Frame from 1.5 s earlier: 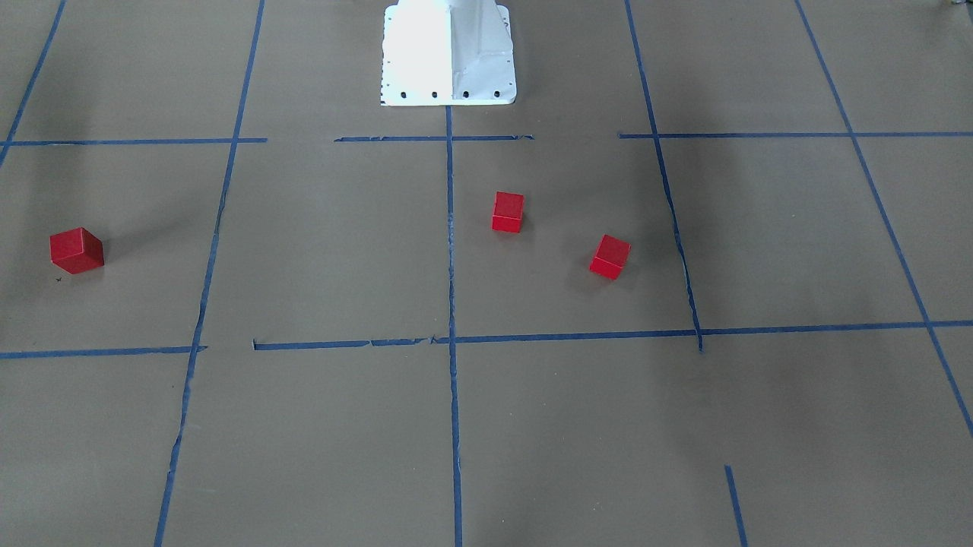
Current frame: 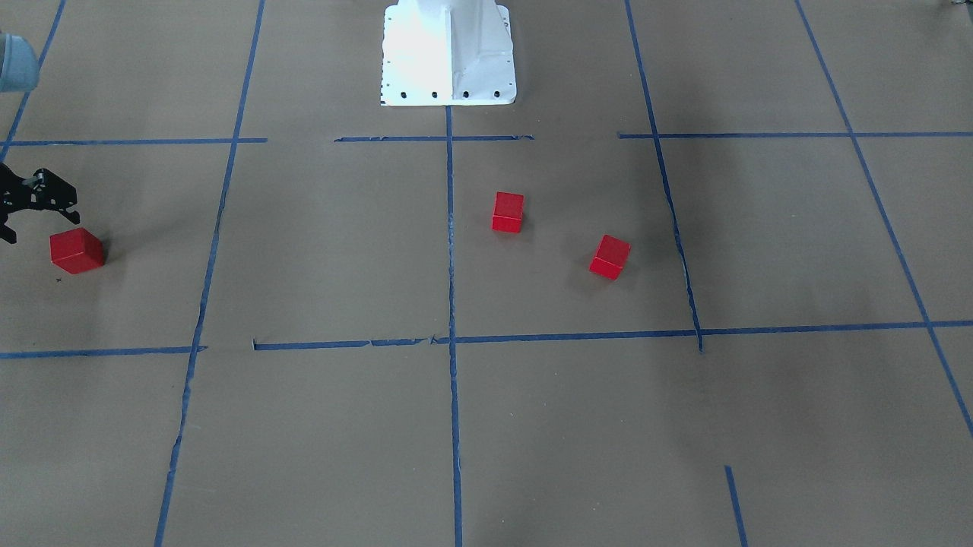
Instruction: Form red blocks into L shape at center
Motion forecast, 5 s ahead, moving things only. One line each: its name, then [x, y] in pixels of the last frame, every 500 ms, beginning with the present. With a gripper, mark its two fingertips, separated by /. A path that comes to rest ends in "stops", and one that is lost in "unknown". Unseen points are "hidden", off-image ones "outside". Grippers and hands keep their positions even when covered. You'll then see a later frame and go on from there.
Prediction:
red cube block: [76, 251] [80, 251] [84, 251] [131, 245] [262, 228] [373, 215] [441, 208] [445, 213] [450, 217] stops
robot's right gripper: [74, 225]/[14, 242] [96, 235]/[39, 253] [101, 246]/[60, 260] [133, 245]/[101, 256] [286, 233]/[257, 242] [414, 209]/[385, 215] [459, 212]/[430, 214] [466, 218]/[437, 219] stops

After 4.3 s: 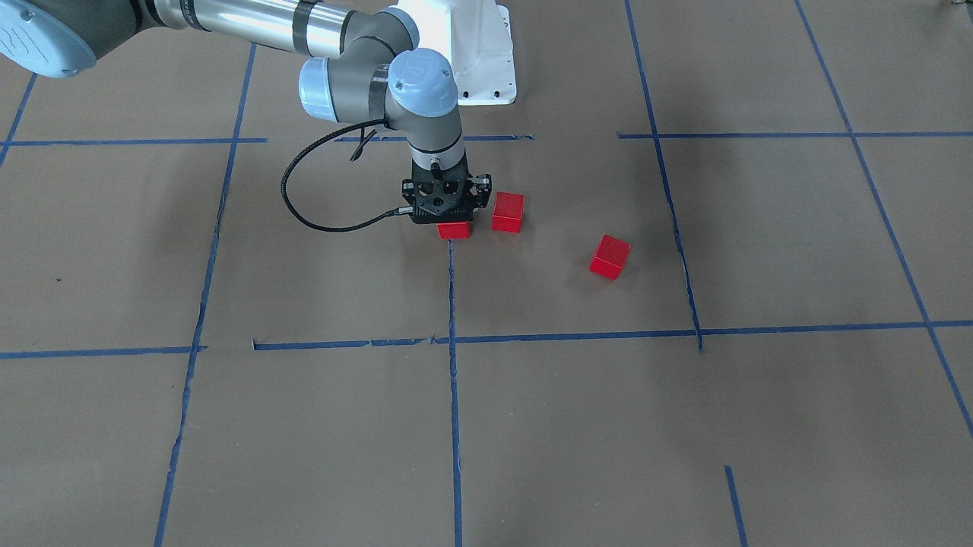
robot's left gripper: outside outside outside outside outside/[971, 155] [929, 198]/[878, 178] [756, 220]/[709, 198] [608, 205]/[559, 189] [546, 186]/[496, 174] [535, 199]/[486, 191] [531, 213]/[484, 209]
robot's right gripper: [470, 225]/[441, 227] [468, 225]/[439, 227] [466, 226]/[435, 228] [477, 220]/[427, 223] [462, 200]/[409, 207] [404, 190]/[348, 197] [321, 186]/[264, 196] [270, 193]/[211, 205] [255, 194]/[196, 205] stops

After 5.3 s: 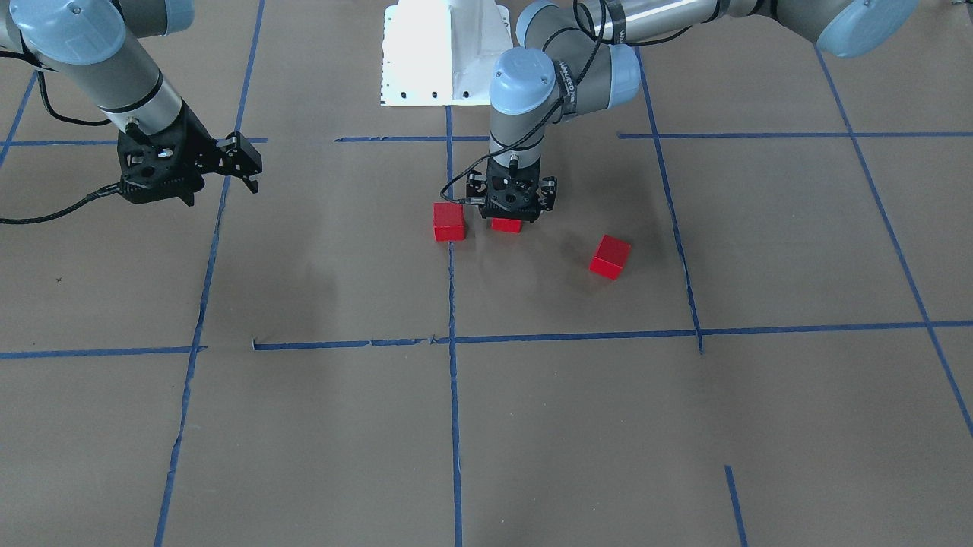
red cube block: [508, 213] [511, 216] [508, 226] [489, 248] [471, 261] [459, 256] [455, 252] stops
robot's left gripper: [530, 220]/[485, 216] [526, 228]/[497, 226] [538, 250]/[507, 249] [512, 265]/[481, 266] [484, 272]/[452, 274] [472, 265]/[442, 267] [468, 262]/[438, 263] [466, 258]/[436, 259] [465, 257]/[435, 258] [473, 255]/[430, 256] [471, 249]/[419, 250]

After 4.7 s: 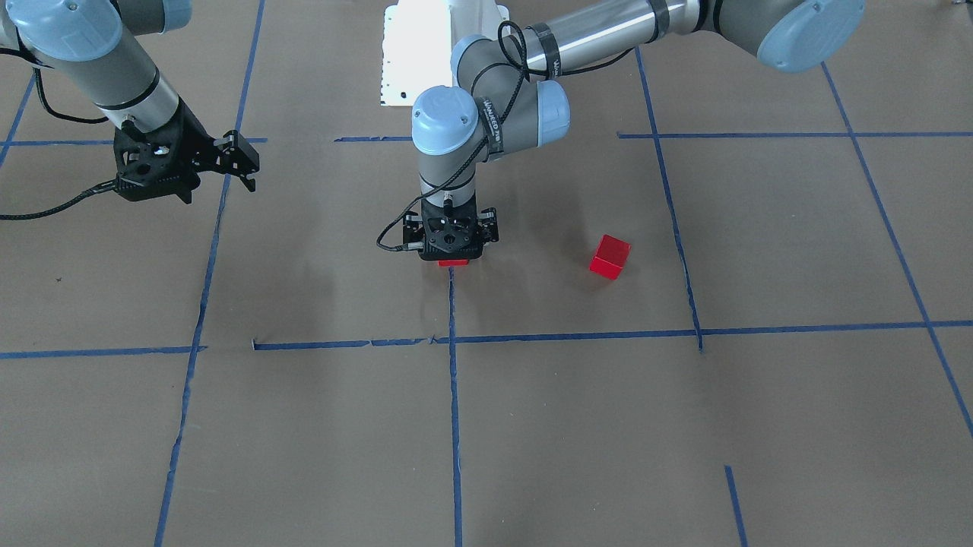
red cube block: [610, 257] [610, 257] [610, 257] [610, 257] [610, 257] [610, 257] [610, 257] [607, 257] [604, 257] [569, 256] [532, 241]
robot's left gripper: [476, 253]/[427, 255] [470, 250]/[418, 250] [538, 268]/[483, 264] [619, 272]/[566, 261] [641, 274]/[590, 260] [643, 272]/[592, 259] [633, 273]/[583, 258] [624, 270]/[583, 256] [616, 268]/[587, 262] [582, 262]/[553, 269] [533, 238]/[513, 256]

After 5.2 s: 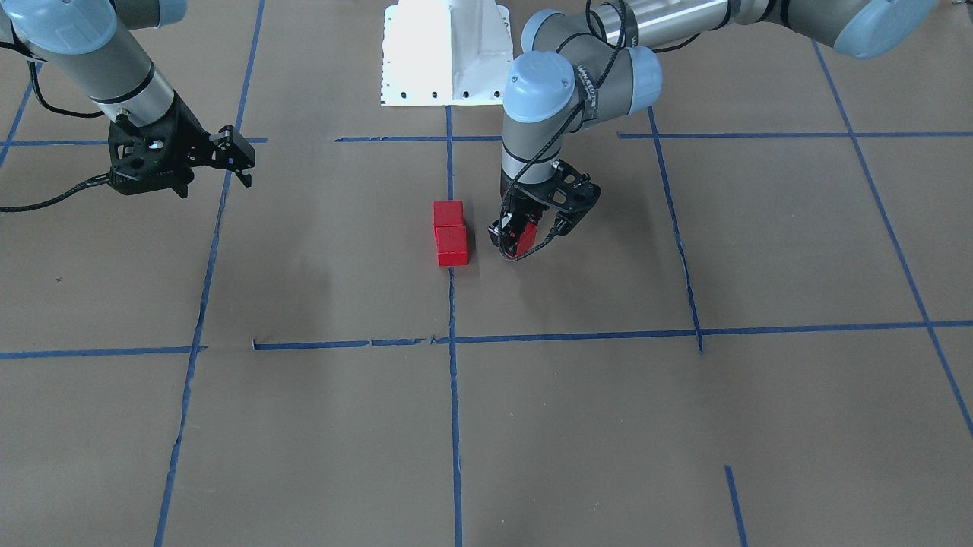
red cube block: [520, 236] [503, 232] [499, 234] [499, 237] [496, 236] [493, 236] [490, 237] [487, 240] stops
robot's left gripper: [528, 233]/[511, 253] [514, 225]/[506, 250] [503, 224]/[500, 250] [508, 230]/[508, 256] [500, 226]/[503, 252] [494, 226]/[499, 252] [494, 228]/[498, 254] [489, 231]/[493, 257] stops

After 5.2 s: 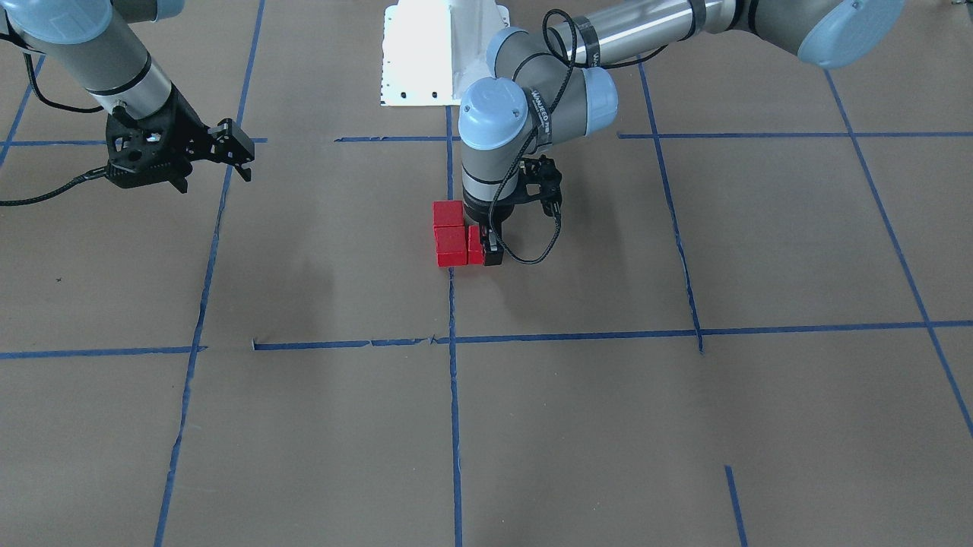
robot's left gripper: [484, 228]/[490, 265] [480, 222]/[487, 266] [497, 205]/[498, 253] [580, 170]/[560, 213] [709, 172]/[673, 204] [889, 182]/[838, 194] outside/[964, 183] outside outside stops
robot's right gripper: [247, 181]/[188, 191] [247, 181]/[188, 192] [239, 184]/[179, 193] [195, 187]/[134, 194] [113, 195]/[49, 199] [22, 190]/outside outside outside outside outside outside

